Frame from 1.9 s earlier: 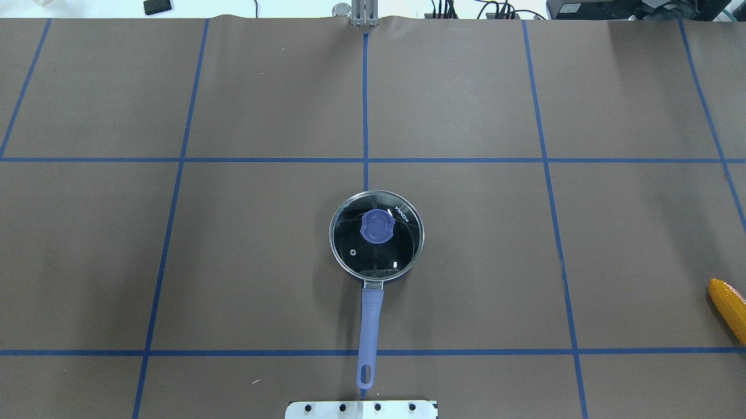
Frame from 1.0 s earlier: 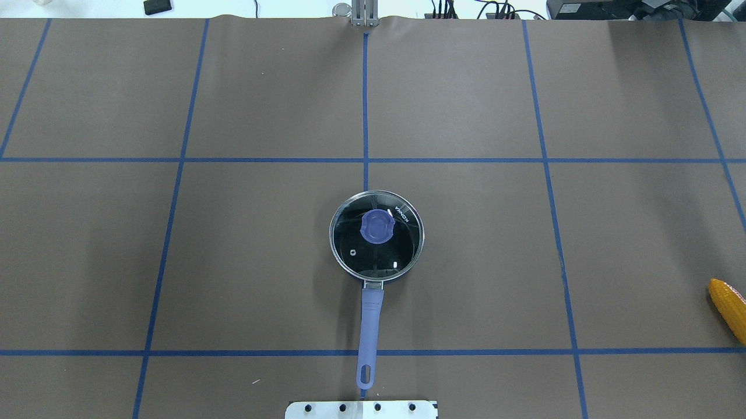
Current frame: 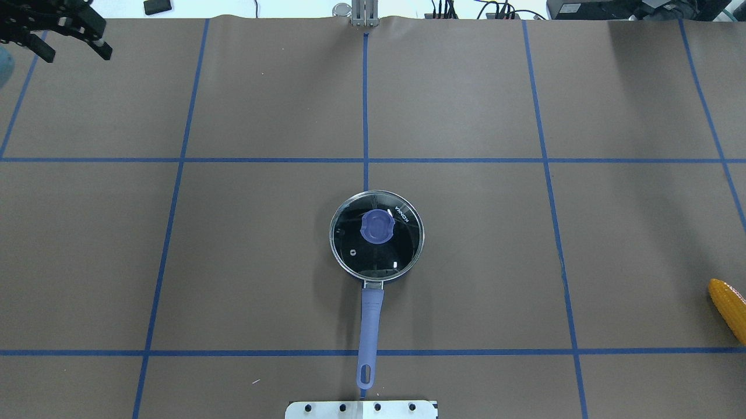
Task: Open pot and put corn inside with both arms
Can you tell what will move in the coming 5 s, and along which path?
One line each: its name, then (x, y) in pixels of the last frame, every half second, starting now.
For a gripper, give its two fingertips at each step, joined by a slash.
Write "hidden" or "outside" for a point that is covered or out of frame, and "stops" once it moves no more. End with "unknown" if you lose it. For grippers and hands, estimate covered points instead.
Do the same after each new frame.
robot's left gripper: (55, 59)/(108, 57) (156, 88)/(209, 86) (222, 90)/(275, 87) (272, 106)/(326, 104) (292, 119)/(346, 118) stops
robot's right gripper: outside outside (743, 240)/outside (741, 282)/outside (741, 314)/outside (738, 327)/outside (742, 336)/outside (745, 342)/outside stops

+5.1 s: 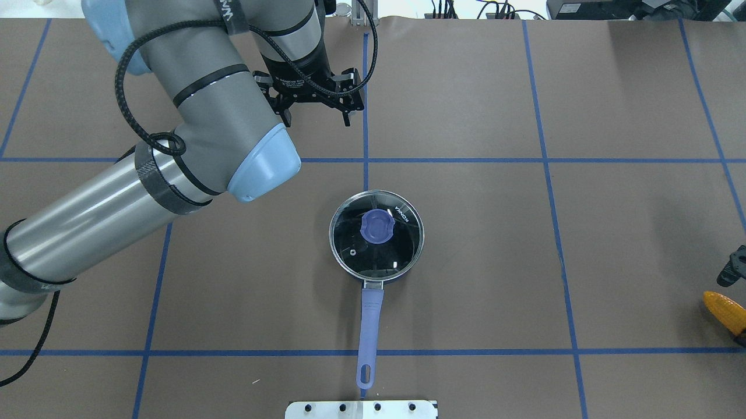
yellow corn cob: (729, 315) (728, 314) (726, 306) (720, 279) (713, 254) (703, 239) (691, 230) (679, 221) (671, 219) (669, 219) (658, 217)
robot's left gripper: (291, 122)/(345, 121) (292, 122)/(345, 122) (297, 126)/(352, 125) (320, 164)/(374, 166) (339, 204)/(391, 210) (349, 225)/(400, 232) (354, 223)/(403, 231) (354, 224)/(402, 233) (357, 225)/(402, 232) (361, 228)/(393, 233) (360, 227)/(392, 232)
robot's right gripper: (742, 343)/outside (743, 343)/outside (736, 334)/(745, 320) (723, 307)/(732, 294) (706, 274)/(717, 262) (678, 248)/(691, 237) (667, 243)/(679, 233) (665, 243)/(678, 233) (663, 244)/(676, 234) (661, 245)/(674, 235) (656, 243)/(669, 232)

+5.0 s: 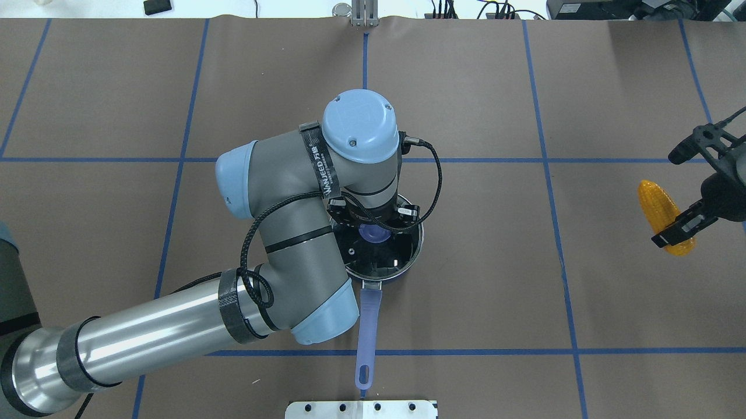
glass lid with blue knob: (375, 234) (334, 207) (293, 180) (242, 160) (186, 157) (146, 164) (110, 191) (90, 207) (93, 218) (96, 222) (99, 223)
yellow corn cob: (666, 218) (582, 214) (498, 210) (426, 210) (389, 225) (384, 241) stops
robot's left gripper: (360, 228)/(391, 232) (354, 215)/(386, 219) (294, 177)/(325, 183) (222, 150)/(251, 158) (170, 146)/(197, 156) (125, 152)/(151, 164) (89, 183)/(113, 194) (65, 203)/(89, 215) (75, 211)/(96, 222) (76, 209)/(100, 222) (59, 189)/(92, 204)
robot's right gripper: (656, 243)/(669, 233) (618, 227)/(632, 218) (496, 232)/(513, 224) (414, 235)/(434, 228) (374, 243)/(394, 236) (356, 246)/(401, 229) (355, 237)/(403, 220) (358, 233)/(406, 216) (362, 233)/(409, 216) (364, 233)/(411, 217) (373, 221)/(420, 205)

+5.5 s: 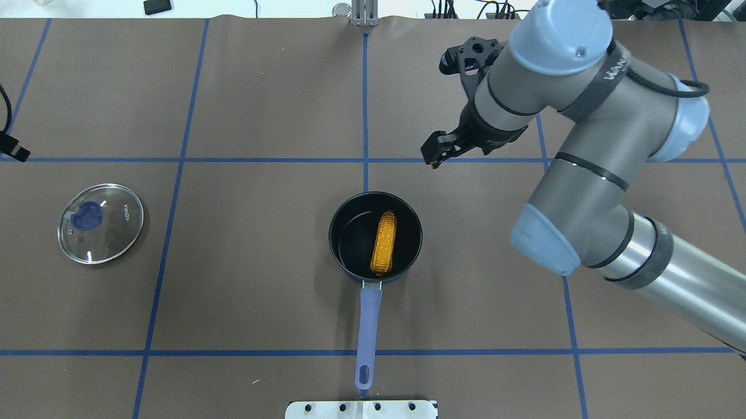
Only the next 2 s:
robot's left gripper: outside/(24, 158) outside outside outside outside
robot's right gripper: (436, 166)/(482, 153) (551, 146)/(599, 134) (631, 142)/(684, 135) outside outside

